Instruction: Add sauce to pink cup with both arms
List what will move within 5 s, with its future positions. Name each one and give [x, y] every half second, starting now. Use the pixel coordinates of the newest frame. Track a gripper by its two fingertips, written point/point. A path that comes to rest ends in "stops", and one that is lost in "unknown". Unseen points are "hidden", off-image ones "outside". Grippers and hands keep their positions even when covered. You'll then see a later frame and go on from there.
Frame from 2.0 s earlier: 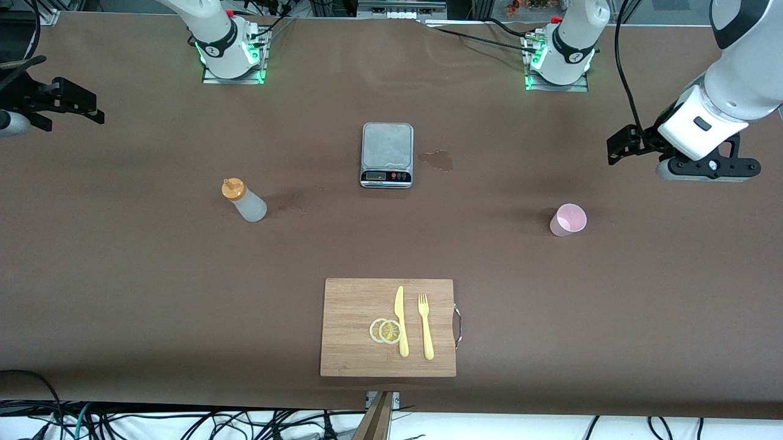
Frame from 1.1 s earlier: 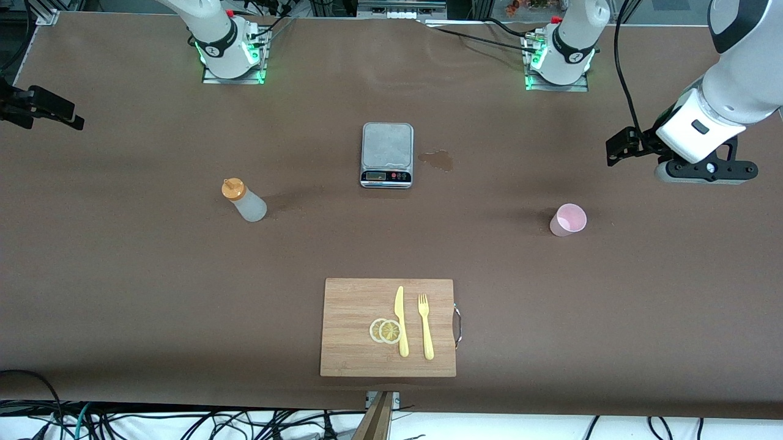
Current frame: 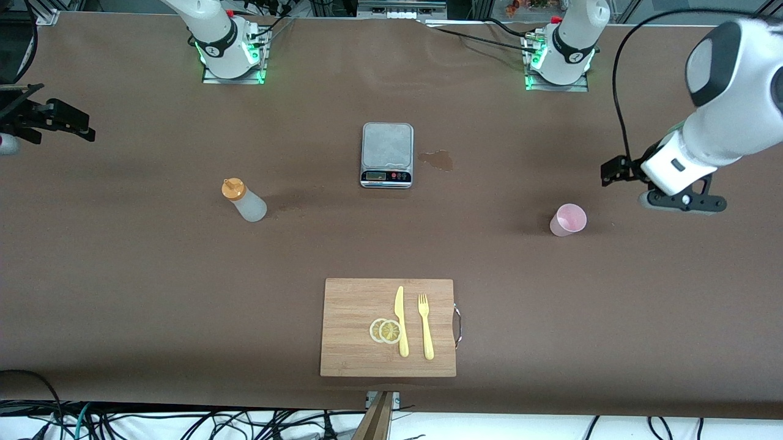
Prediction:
pink cup: [568, 220] [568, 220] [567, 220] [566, 221] [538, 208] [480, 180] [411, 144] [387, 138] stops
robot's left gripper: [604, 182]/[647, 186] [580, 209]/[617, 216] [569, 217]/[602, 226] [575, 221]/[587, 225] [582, 224]/[584, 224] [520, 194]/[522, 194] [426, 142]/[428, 142] [400, 133]/[402, 133] [396, 138]/[397, 138] [389, 138]/[404, 137] [399, 140]/[434, 138]
robot's right gripper: [41, 139]/[91, 137] [70, 137]/[120, 132] [89, 131]/[139, 127] [86, 135]/[136, 132] [86, 136]/[135, 133] [72, 120]/[118, 120] [68, 132]/[114, 131] [82, 143]/[127, 142] [92, 142]/[138, 140] [94, 142]/[141, 139] [108, 145]/[155, 141]

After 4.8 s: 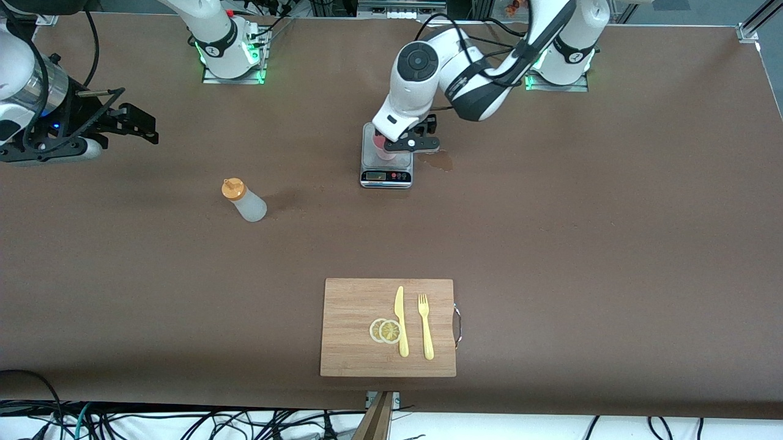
robot's left gripper: [387, 136]/[416, 135] [432, 143]/[471, 141] [501, 144]/[545, 145] [597, 147]/[646, 147] [621, 151]/[669, 153] [620, 140]/[668, 143] stops
robot's right gripper: [107, 144]/[154, 140] [109, 147]/[155, 142] [121, 160]/[162, 140] [120, 175]/[148, 141] [131, 181]/[143, 141] [164, 191]/[168, 155] [194, 197]/[197, 164] [209, 206]/[213, 174] [230, 211]/[234, 179] [236, 210]/[239, 178] [253, 211]/[255, 179]

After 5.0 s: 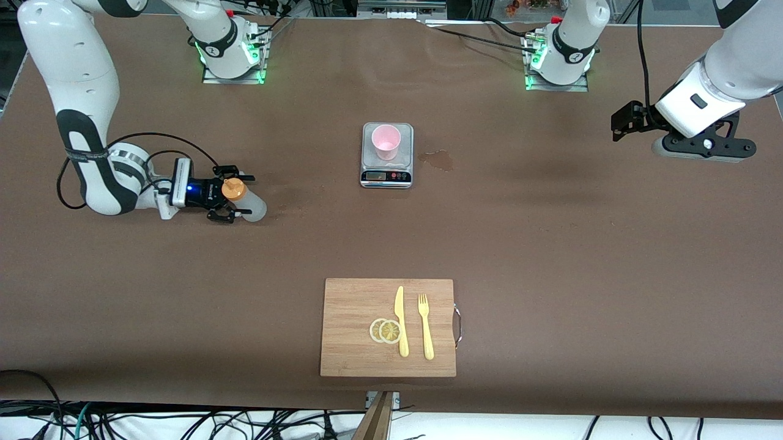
sauce bottle with orange cap: [245, 200] [252, 200] [256, 200] [257, 200] [257, 192] [267, 178] [284, 164] [301, 152] [312, 145] [318, 142] [326, 138]
robot's right gripper: [251, 210]/[254, 179] [262, 211]/[264, 181] [272, 202]/[272, 191] [278, 204]/[278, 197] [269, 195]/[268, 187] [286, 187]/[286, 179] [300, 170]/[300, 163] [313, 159]/[313, 152] [323, 150]/[323, 143] [325, 147]/[325, 140] [332, 145]/[332, 138]

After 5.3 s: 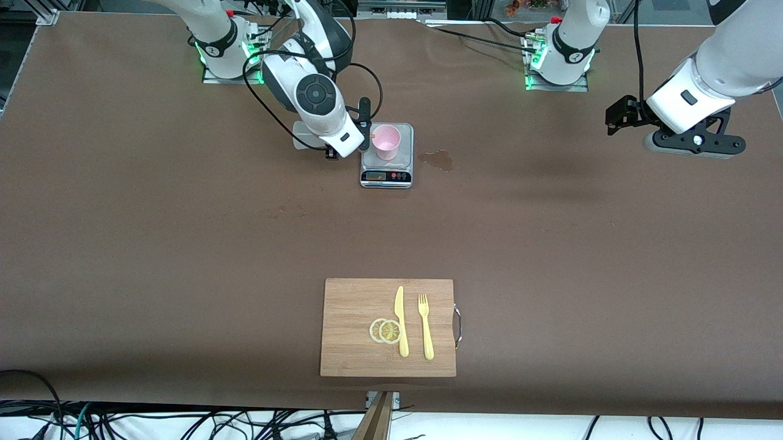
sauce bottle with orange cap: [330, 137] [332, 137] [333, 137] [336, 135] [338, 134] [334, 136] [305, 147] [277, 159] [248, 171] [217, 183] [186, 195]
robot's right gripper: [334, 145]/[335, 138] [335, 146]/[335, 139] [332, 147]/[332, 140] [332, 145]/[332, 138] [333, 145]/[333, 138] [332, 144]/[332, 137] [331, 145]/[332, 138] [318, 154]/[319, 146] [261, 177]/[261, 168] [213, 187]/[212, 179] [205, 196]/[205, 188]

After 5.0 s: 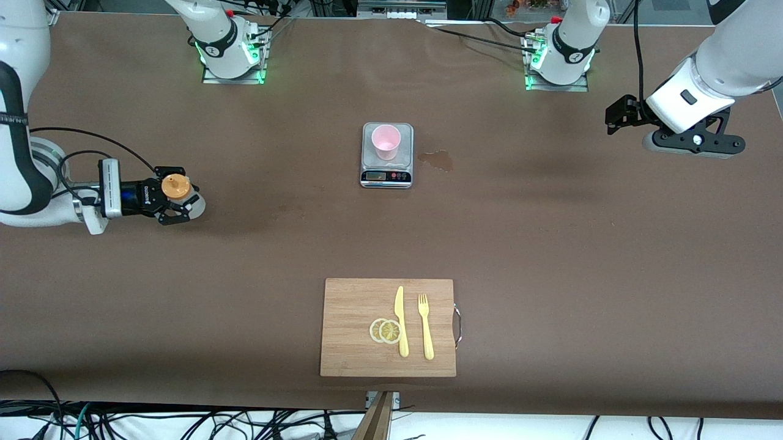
sauce bottle with orange cap: [184, 196] [193, 197] [202, 198] stops
robot's right gripper: [205, 196]/[205, 189] [210, 199]/[209, 193] [219, 195]/[218, 189] [212, 205]/[209, 180] [178, 215]/[175, 185] [143, 217]/[137, 187] [76, 208]/[75, 170] [61, 191]/[73, 147] [42, 156]/[75, 116] [35, 138]/[84, 117] [51, 121]/[105, 117]

